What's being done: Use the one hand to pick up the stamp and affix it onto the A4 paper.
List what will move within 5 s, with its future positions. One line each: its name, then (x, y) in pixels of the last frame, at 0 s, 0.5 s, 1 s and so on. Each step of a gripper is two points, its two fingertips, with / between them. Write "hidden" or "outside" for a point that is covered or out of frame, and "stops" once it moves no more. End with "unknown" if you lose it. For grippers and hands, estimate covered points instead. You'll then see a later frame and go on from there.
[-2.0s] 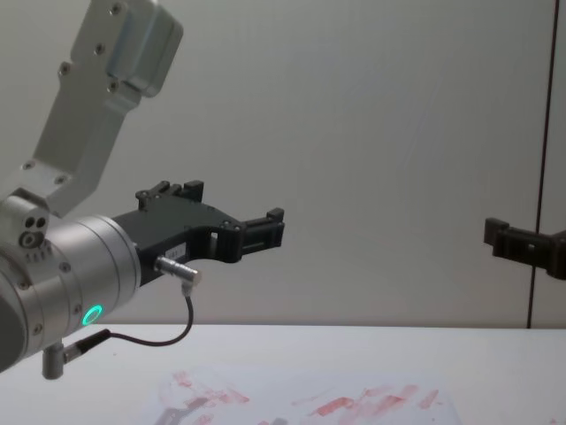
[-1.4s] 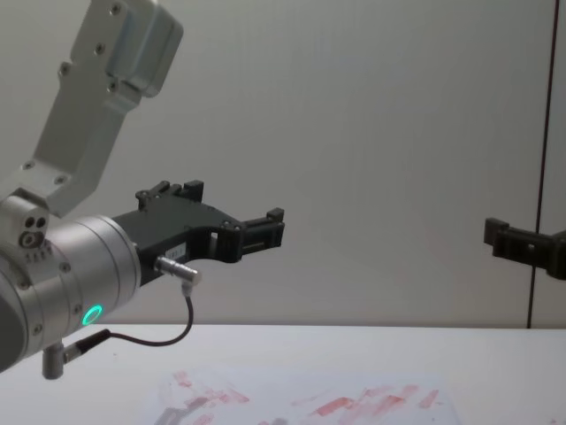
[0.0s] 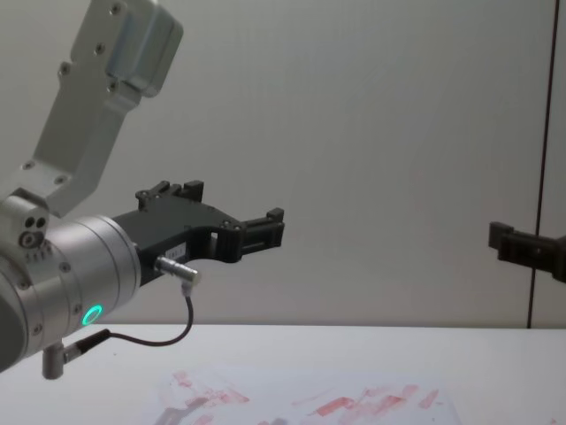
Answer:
right gripper: (494, 235)/(564, 233) (539, 291)/(564, 291) outside outside outside outside outside outside outside outside (510, 314)/(533, 306)

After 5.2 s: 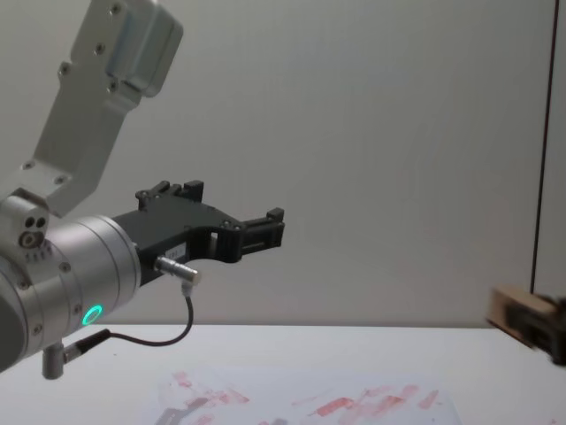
wooden block stamp: (520, 316) (397, 306) (330, 363) (327, 404) (336, 417) (372, 391) (427, 347) (482, 302) (523, 331) (561, 378) (562, 410)
white paper with red ink marks: (303, 401) (303, 401) (303, 401) (303, 401) (311, 401) stops
right gripper: (510, 314)/(533, 306) (387, 306)/(410, 297) (320, 364)/(343, 354) (318, 410)/(341, 401) (327, 423)/(350, 420) (364, 395)/(387, 393) (419, 348)/(443, 345) (474, 300)/(498, 296) outside outside outside

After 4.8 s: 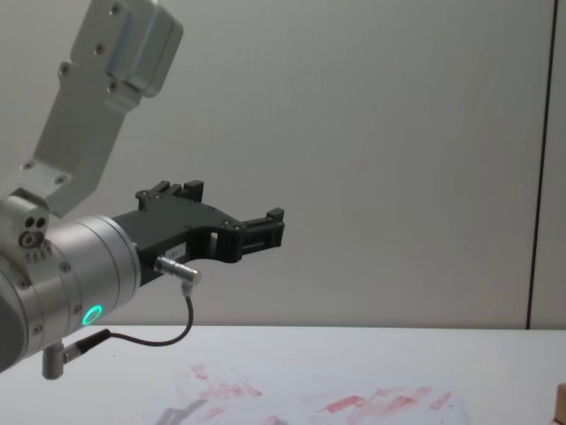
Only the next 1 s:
wooden block stamp: (562, 405) (561, 418) (561, 419)

